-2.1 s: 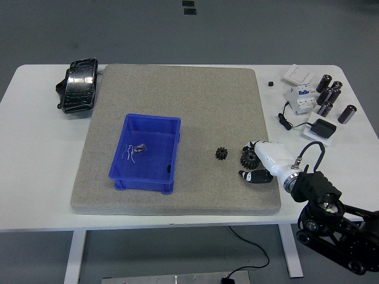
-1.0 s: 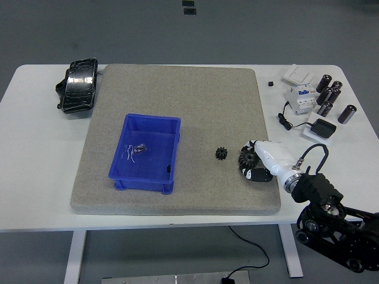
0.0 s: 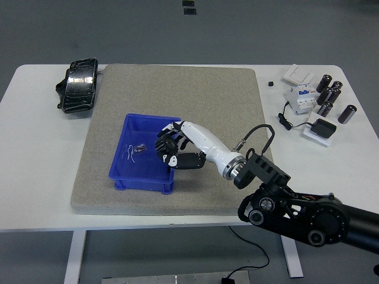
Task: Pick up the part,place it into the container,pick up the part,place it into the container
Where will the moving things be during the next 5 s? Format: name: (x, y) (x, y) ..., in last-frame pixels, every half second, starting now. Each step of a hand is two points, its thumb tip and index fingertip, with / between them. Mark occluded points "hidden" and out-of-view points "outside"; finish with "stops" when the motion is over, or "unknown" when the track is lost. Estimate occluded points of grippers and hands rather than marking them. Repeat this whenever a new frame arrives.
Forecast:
large black gear: (166, 147) (160, 149) (156, 143) (138, 153) (113, 169) stops
small black gear: hidden hidden hidden hidden hidden (221, 154) (221, 154) (220, 157) (221, 162) stops
blue plastic bin: (146, 153) (146, 153) (146, 153) (140, 153) (130, 153) stops
white and black robot hand: (163, 157)/(158, 135) (157, 162)/(150, 140) (152, 154)/(147, 132) (147, 154)/(145, 125) (156, 145)/(161, 109) (186, 140)/(194, 112) (213, 162)/(217, 143) (210, 163)/(213, 149) (211, 163)/(212, 151) (213, 161)/(213, 151) (217, 158)/(217, 147)

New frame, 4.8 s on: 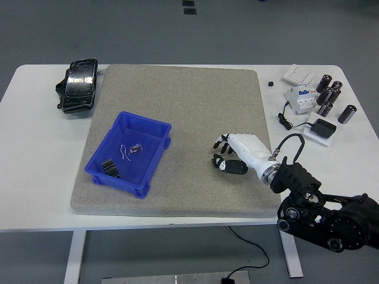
large black gear: (111, 169) (111, 169) (111, 169) (111, 169) (111, 169) (114, 170) (129, 176) (133, 177) stops
small black gear: (218, 160) (220, 161) (220, 162) (220, 162) (220, 162) (221, 162) (222, 162) (208, 138) (178, 139) (158, 153) (147, 144)
blue plastic bin: (129, 154) (129, 154) (129, 154) (129, 154) (129, 154) (133, 155) (145, 158) stops
white and black robot hand: (214, 156)/(214, 148) (221, 162)/(221, 145) (220, 168)/(223, 143) (218, 170)/(220, 147) (218, 167)/(217, 152) (219, 166)/(218, 153) (222, 167)/(220, 155) (207, 145)/(205, 131) (179, 146)/(175, 131) (163, 161)/(155, 146) (161, 150)/(157, 129)
human hand: outside outside outside outside (9, 89)/(17, 103) (81, 135)/(88, 140) (107, 152)/(114, 158) outside outside outside outside

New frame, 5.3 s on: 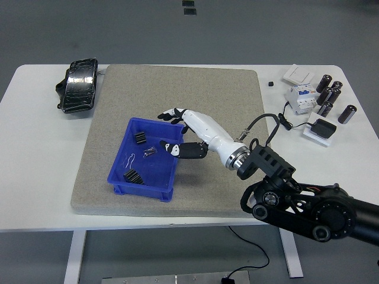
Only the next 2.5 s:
white and black robot hand: (160, 142)/(158, 117) (207, 118)/(211, 98) (248, 117)/(245, 96) (280, 118)/(270, 97) (284, 119)/(273, 98) (281, 123)/(271, 103)

